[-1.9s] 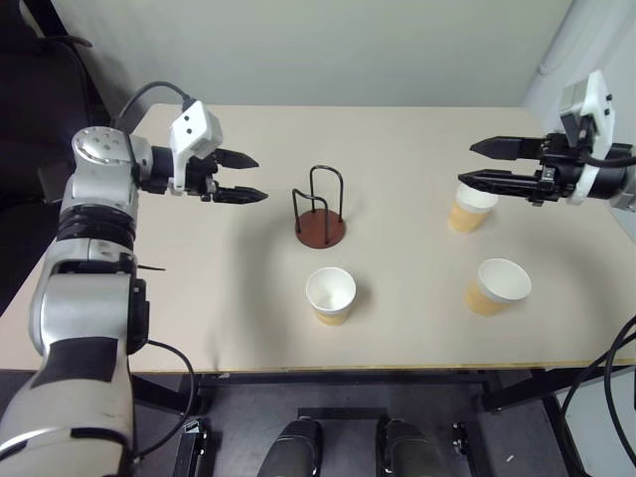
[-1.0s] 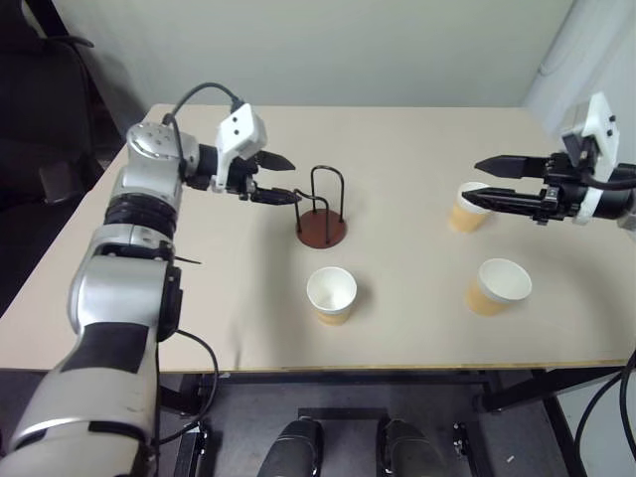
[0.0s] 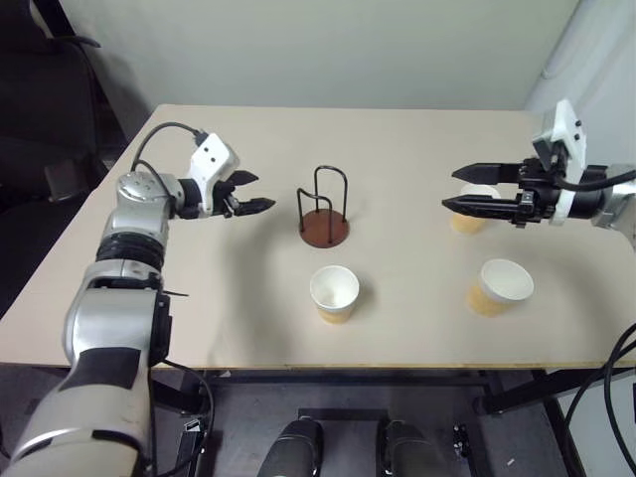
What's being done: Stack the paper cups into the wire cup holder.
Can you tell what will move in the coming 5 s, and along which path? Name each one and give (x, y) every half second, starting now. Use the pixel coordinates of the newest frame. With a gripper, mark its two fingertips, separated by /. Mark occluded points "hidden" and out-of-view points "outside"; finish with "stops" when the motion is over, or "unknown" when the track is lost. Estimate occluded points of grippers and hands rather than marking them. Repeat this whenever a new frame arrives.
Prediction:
wire cup holder with wooden base: (321, 211) (321, 211) (321, 211) (321, 211) (323, 211) (331, 214) (368, 223) (386, 231) stops
left gripper: (259, 178)/(276, 202) (272, 181)/(289, 204) (286, 185)/(303, 207) (297, 185)/(315, 206) (313, 195)/(318, 201) (320, 197)/(324, 202) (356, 206)/(359, 211) (375, 213)/(378, 218) (373, 211)/(382, 230) (371, 210)/(387, 241) (330, 187)/(344, 221)
right gripper: (451, 175)/(441, 203) (453, 174)/(442, 202) (454, 174)/(443, 202) (456, 172)/(444, 200) (457, 171)/(444, 199) (462, 169)/(449, 197) (464, 173)/(451, 201) (469, 173)/(455, 200) (469, 173)/(455, 200) (469, 173)/(455, 200) (476, 171)/(461, 197)

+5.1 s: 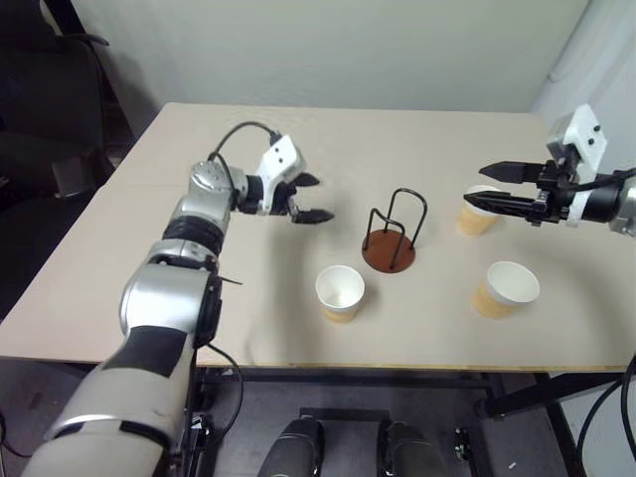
white and tan paper cup: (479, 209) (479, 209) (479, 209) (479, 209) (482, 213) (477, 195) (452, 158) (419, 163) (402, 185) (401, 197) (385, 224)
left gripper: (321, 182)/(335, 216) (336, 165)/(345, 200) (334, 165)/(340, 201) (334, 167)/(338, 204) (332, 171)/(336, 207) (326, 176)/(331, 212) (323, 181)/(325, 216) (316, 176)/(319, 211) (309, 160)/(312, 195) stops
right gripper: (478, 171)/(463, 197) (501, 203)/(486, 227) (499, 197)/(485, 221) (488, 202)/(478, 227) (482, 216)/(476, 229) (476, 204)/(470, 210) (454, 168)/(448, 177) (421, 172)/(414, 181) (405, 194)/(398, 202) (404, 205)/(398, 214) (396, 192)/(393, 223)

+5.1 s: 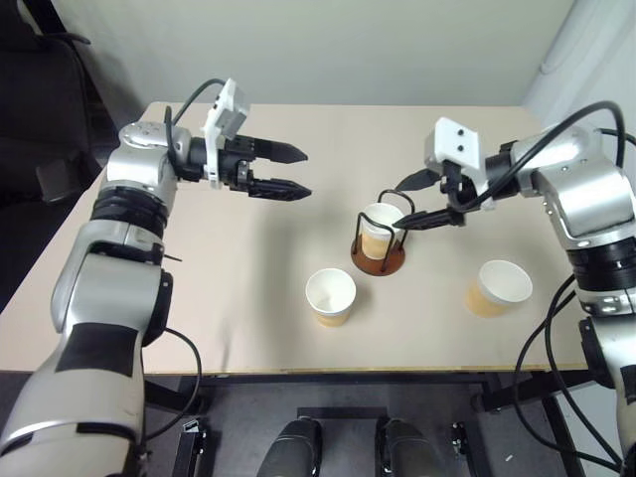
white and tan paper cup: (332, 295) (332, 295) (332, 295) (332, 295) (332, 295) (332, 295) (328, 297) (324, 300) (321, 300) (315, 265) (305, 208)
left gripper: (308, 158)/(312, 193) (309, 166)/(313, 200) (308, 196)/(305, 233) (307, 230)/(296, 270) (327, 225)/(316, 266) (325, 236)/(316, 276) (326, 254)/(319, 295) (327, 273)/(322, 308) (326, 287)/(324, 294) (323, 244)/(322, 251) (310, 186)/(310, 194)
right gripper: (395, 189)/(392, 225) (439, 193)/(435, 232) (438, 176)/(433, 219) (425, 150)/(420, 196) (431, 153)/(426, 199) (438, 155)/(433, 202) (442, 159)/(439, 206) (444, 164)/(443, 209) (443, 166)/(442, 212) (445, 165)/(443, 209) (447, 157)/(441, 195)

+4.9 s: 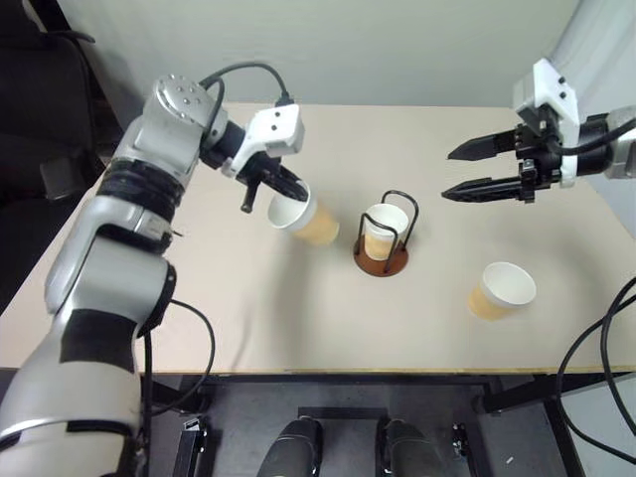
white and tan paper cup: (302, 214) (315, 188) (343, 172) (368, 178) (375, 189) (378, 193) (380, 196) (380, 199) (379, 202) (384, 210) (385, 212)
left gripper: (307, 192)/(307, 200) (321, 165)/(321, 173) (356, 150)/(356, 158) (382, 157)/(380, 165) (388, 168)/(386, 176) (392, 173)/(390, 180) (394, 175)/(392, 183) (395, 177)/(393, 185) (395, 181)/(392, 189) (396, 176)/(377, 210) (411, 162)/(389, 195)
right gripper: (447, 157)/(441, 195) (446, 159)/(439, 196) (464, 163)/(458, 200) (471, 167)/(465, 204) (472, 169)/(466, 206) (475, 169)/(469, 207) (481, 170)/(474, 206) (485, 171)/(478, 208) (488, 173)/(481, 210) (491, 174)/(483, 212) (495, 174)/(487, 212)

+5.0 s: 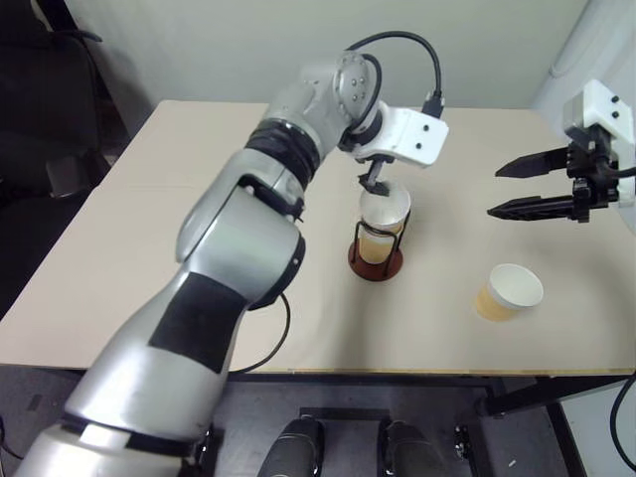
wire cup holder with wooden base: (378, 243) (375, 245) (373, 247) (365, 250) (365, 250) (365, 250) (365, 250) (365, 250) (366, 250) stops
white and tan paper cup: (378, 236) (375, 240) (373, 243) (364, 246) (364, 246) (364, 246) (364, 246) (364, 246) (366, 246) stops
white and tan paper cup: (385, 212) (379, 225) (374, 237) (365, 241) (365, 241) (365, 241) (365, 241) (365, 241) (367, 240) stops
white and tan paper cup: (508, 291) (503, 291) (498, 291) (484, 288) (484, 288) (484, 288) (484, 288) (484, 288) (487, 288) (491, 289) (495, 289)
left gripper: (411, 162)/(389, 195) (404, 139)/(395, 178) (396, 115)/(400, 161) (376, 174)/(371, 213) (362, 178)/(358, 214) (351, 200)/(344, 240) (351, 202)/(344, 241) (323, 205)/(319, 245) (306, 209)/(301, 250) (303, 209)/(298, 250) (299, 210)/(294, 250)
right gripper: (495, 174)/(487, 212) (497, 196)/(489, 233) (500, 219)/(492, 254) (500, 226)/(488, 259) (500, 228)/(488, 260) (490, 250)/(482, 285) (487, 269)/(485, 305) (477, 275)/(476, 310) (482, 282)/(480, 309) (486, 291)/(483, 308) (491, 300)/(487, 307)

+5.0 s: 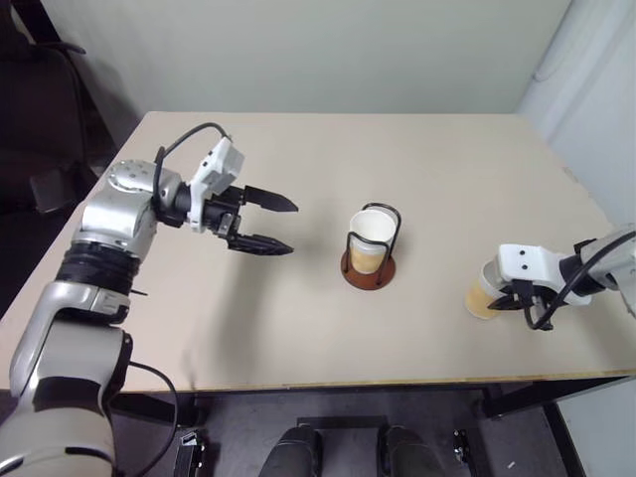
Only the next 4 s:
white and tan paper cup: (495, 289) (481, 195) (417, 169) (399, 197) (395, 204) (390, 212) (380, 220) (375, 228) (372, 233)
left gripper: (299, 210)/(294, 250) (298, 203)/(293, 243) (302, 206)/(297, 245) (299, 206)/(294, 246) (299, 207)/(294, 247) (298, 209)/(293, 248) (294, 192)/(294, 227) (288, 172)/(295, 200) (282, 160)/(295, 183)
right gripper: (491, 300)/(487, 307) (475, 210)/(468, 218) (413, 187)/(406, 196) (397, 212)/(391, 221) (394, 219)/(387, 228) (391, 227)/(384, 235) (424, 209)/(409, 230) (470, 195)/(445, 218) (500, 183)/(468, 207)

